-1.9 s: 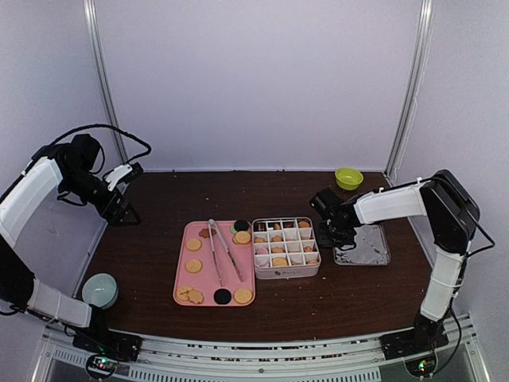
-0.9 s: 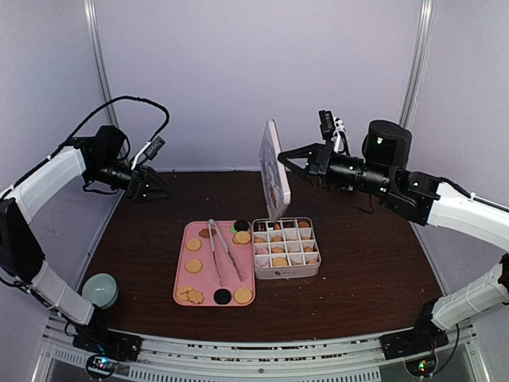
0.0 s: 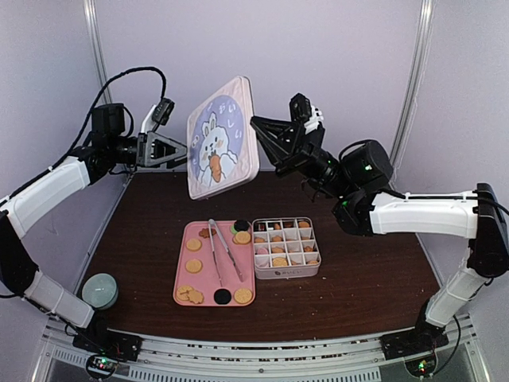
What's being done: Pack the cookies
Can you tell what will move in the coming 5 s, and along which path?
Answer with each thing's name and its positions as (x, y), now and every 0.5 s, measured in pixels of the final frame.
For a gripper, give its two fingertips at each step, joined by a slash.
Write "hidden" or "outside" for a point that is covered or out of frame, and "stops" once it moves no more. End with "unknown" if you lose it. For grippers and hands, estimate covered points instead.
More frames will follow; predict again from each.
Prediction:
pink bunny tin lid: (222, 138) (213, 133) (206, 143) (205, 185) (206, 187) (206, 188) (207, 189) (205, 191) (256, 213) (277, 228) (280, 238)
robot's left gripper: (197, 155)/(186, 151) (197, 157)/(187, 154) (184, 150)/(177, 150) (182, 163)/(180, 162) (188, 166)/(187, 165) (190, 166)/(189, 165) (190, 166)/(189, 165) (190, 167)/(188, 166) (188, 187)/(192, 188) (186, 200)/(193, 215) (200, 223)/(203, 245)
robot's right gripper: (252, 120)/(252, 121) (242, 116)/(242, 116) (252, 112)/(246, 117) (250, 143)/(241, 155) (264, 179)/(259, 190) (243, 196)/(242, 204) (246, 202)/(254, 206) (234, 192)/(233, 194) (274, 207)/(274, 208) (299, 227)/(300, 228) (303, 235)/(308, 241)

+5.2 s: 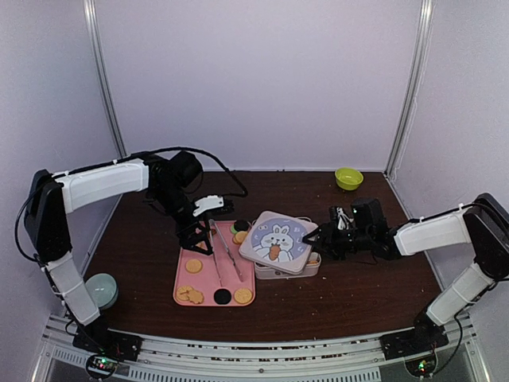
pink bunny tin lid: (278, 241) (278, 242) (278, 242) (278, 241) (279, 239) (282, 238) (287, 239) (289, 240) stops
robot's left gripper: (208, 231)/(210, 253) (221, 228)/(223, 249) (224, 233)/(226, 251) (230, 238)/(232, 255) (236, 243)/(237, 258) (247, 251)/(246, 266) (250, 259)/(248, 273) (252, 264)/(250, 277) (241, 252)/(242, 267) (254, 230)/(262, 244) (255, 240)/(264, 247)
robot's right gripper: (304, 240)/(311, 247) (313, 235)/(324, 242) (312, 233)/(323, 238) (311, 236)/(320, 239) (311, 231)/(317, 232) (315, 228)/(320, 229) (314, 227)/(318, 228) (315, 228)/(320, 229) (310, 227)/(314, 228) (314, 222)/(329, 225) (306, 235)/(321, 238)

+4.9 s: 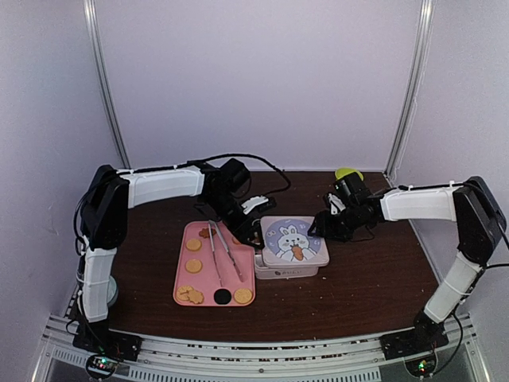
robot's left gripper: (254, 240)/(263, 248) (252, 236)/(263, 246) (245, 232)/(257, 242) (250, 236)/(258, 242) (250, 235)/(257, 239) (250, 235)/(257, 239) (251, 235)/(256, 239) (252, 236)/(257, 240) (254, 236)/(259, 240) (243, 232)/(252, 238) (202, 197)/(213, 201)
robot's right gripper: (309, 233)/(323, 237) (301, 237)/(315, 240) (300, 237)/(315, 238) (300, 237)/(315, 238) (299, 229)/(315, 230) (301, 242)/(314, 246) (305, 241)/(314, 244) (306, 241)/(316, 245) (307, 238)/(318, 241) (264, 233)/(272, 236) (242, 242)/(248, 245)

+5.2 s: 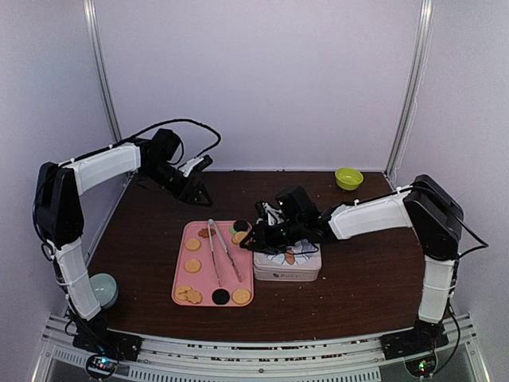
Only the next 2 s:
robot's left gripper: (200, 200)/(211, 204) (172, 187)/(187, 191) (156, 198)/(172, 204) (143, 201)/(161, 209) (123, 204)/(146, 212)
robot's right gripper: (242, 245)/(249, 247) (238, 219)/(246, 224) (236, 246)/(244, 249) (251, 196)/(276, 200) (355, 202)/(388, 202)

